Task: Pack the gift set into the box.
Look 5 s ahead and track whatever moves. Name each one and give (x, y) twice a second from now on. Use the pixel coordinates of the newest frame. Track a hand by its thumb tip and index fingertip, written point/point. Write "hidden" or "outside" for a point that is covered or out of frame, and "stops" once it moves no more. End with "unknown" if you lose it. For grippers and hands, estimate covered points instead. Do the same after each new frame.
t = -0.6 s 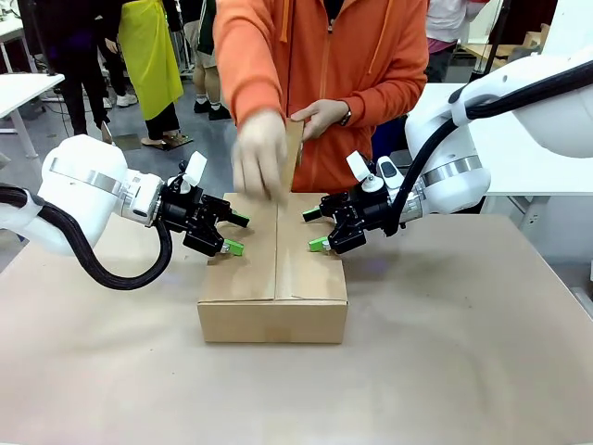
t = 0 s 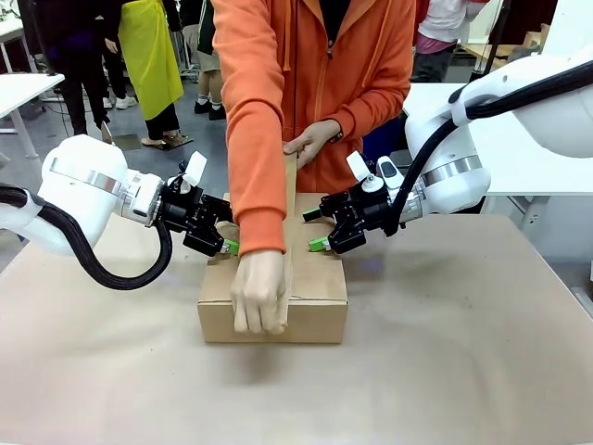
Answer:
strip of brown packing tape: (282, 231) (279, 233) (277, 235) (276, 236) (276, 238) (277, 241) (277, 245) (277, 250) (277, 253) stops
hand on the left: (284, 324)/(276, 332) (299, 318)/(281, 328) (314, 311)/(285, 324) (314, 286)/(289, 336) (309, 233)/(288, 281) (309, 203)/(288, 250) (309, 183)/(288, 230) (307, 183)/(289, 226) (301, 165)/(290, 202) (289, 181)/(286, 193) (294, 175)/(289, 198)
hand on the right: (284, 150)/(295, 169) (281, 152)/(292, 171) (279, 154)/(290, 172) (277, 155)/(288, 174) (276, 156)/(287, 176) (278, 156)/(288, 176) (283, 160)/(291, 179) (288, 178)/(293, 190) (287, 182)/(294, 195) (287, 187)/(296, 197) (332, 196)/(337, 208)

